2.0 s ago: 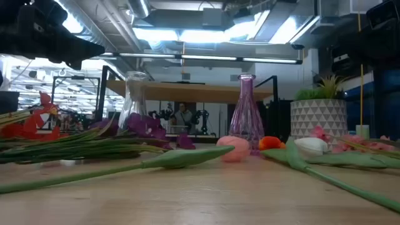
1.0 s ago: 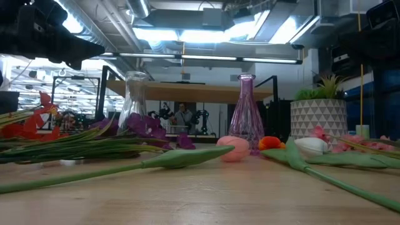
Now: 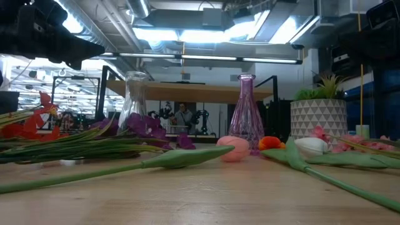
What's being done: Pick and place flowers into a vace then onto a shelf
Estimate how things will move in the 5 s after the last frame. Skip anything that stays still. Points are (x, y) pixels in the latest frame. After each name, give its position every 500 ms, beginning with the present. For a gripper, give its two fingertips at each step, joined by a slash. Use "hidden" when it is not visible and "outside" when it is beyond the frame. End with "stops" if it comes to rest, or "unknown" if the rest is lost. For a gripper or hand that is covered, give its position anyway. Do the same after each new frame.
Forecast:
robot's right gripper: (343, 32)/(341, 33) (343, 32)/(341, 33) (343, 32)/(341, 33) (343, 32)/(341, 33) (343, 32)/(341, 33) (343, 32)/(341, 33) (343, 32)/(341, 33) (343, 32)/(341, 33) (335, 34)/(333, 35) (329, 32)/(327, 33) (315, 45)/(315, 46)

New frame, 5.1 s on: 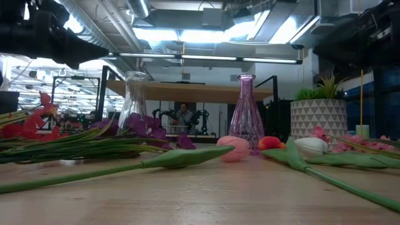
robot's left gripper: (109, 55)/(109, 55) (117, 43)/(117, 43) (125, 46)/(124, 46) (128, 28)/(128, 28) (129, 18)/(129, 18) (129, 18)/(129, 18) (129, 18)/(129, 18) (129, 18)/(129, 18) (129, 19)/(129, 19) (128, 23)/(128, 23) (128, 23)/(128, 23)
robot's right gripper: (315, 45)/(315, 45) (309, 41)/(309, 41) (299, 44)/(299, 44) (308, 39)/(308, 39) (332, 55)/(332, 55) (396, 59)/(396, 59) outside outside outside outside outside

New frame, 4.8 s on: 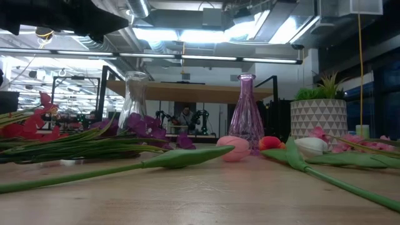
pink blossom bunch: (361, 145) (361, 145) (361, 145) (366, 144) (362, 125) (357, 106) (353, 86) (346, 34) (333, 13) (346, 13) (331, 13)
robot's right gripper: outside outside outside outside outside outside outside (380, 38)/(380, 38) (341, 22)/(341, 22) (335, 8)/(335, 8) outside

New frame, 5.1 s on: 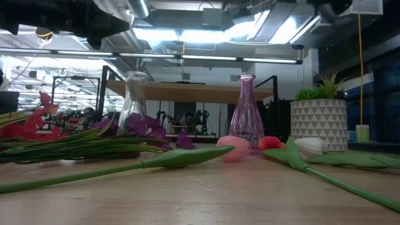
pink blossom bunch: (326, 13) (304, 19) (287, 21) (272, 19) (256, 16) (251, 18) (243, 26) (242, 31) (247, 34) (247, 38) (244, 42)
robot's left gripper: (129, 27)/(129, 27) (130, 28)/(130, 28) (130, 32)/(130, 32) stops
robot's right gripper: outside outside outside outside outside outside (238, 1)/(238, 1) (234, 14)/(234, 14) (243, 18)/(243, 18) (241, 30)/(241, 30) (238, 36)/(238, 36)

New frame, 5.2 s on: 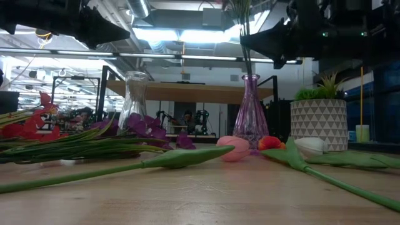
pink blossom bunch: (246, 43) (243, 47) (230, 48) (223, 49) stops
robot's left gripper: (130, 35)/(130, 35) (130, 35)/(130, 35) (130, 35)/(130, 35) (130, 35)/(130, 35) (130, 35)/(130, 35) (127, 35)/(127, 35) (119, 30)/(119, 29) (116, 15)/(116, 15) (109, 8)/(109, 8) stops
robot's right gripper: (241, 37)/(241, 37) (239, 47)/(239, 47) (239, 47)/(239, 52) (244, 44)/(244, 51) (258, 34)/(257, 40) (270, 30)/(268, 37) (277, 32)/(277, 32) (287, 30)/(287, 30) (313, 23)/(313, 23) (350, 58)/(350, 59) (344, 55)/(344, 62)

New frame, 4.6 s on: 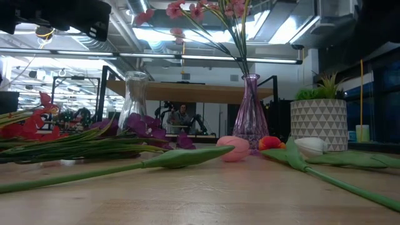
white tulip: (350, 156) (350, 156) (350, 156) (350, 156) (350, 156) (350, 156) (351, 155) (351, 155) (347, 154) (350, 128) (341, 72)
robot's right gripper: (350, 58)/(350, 59) (343, 56)/(344, 64) (374, 104)/(374, 107) (385, 128)/(387, 130) (383, 134)/(388, 135) (396, 162)/(399, 158) (378, 173)/(383, 168) (380, 177)/(384, 172) (391, 168)/(391, 168) outside (372, 77)/(372, 77)

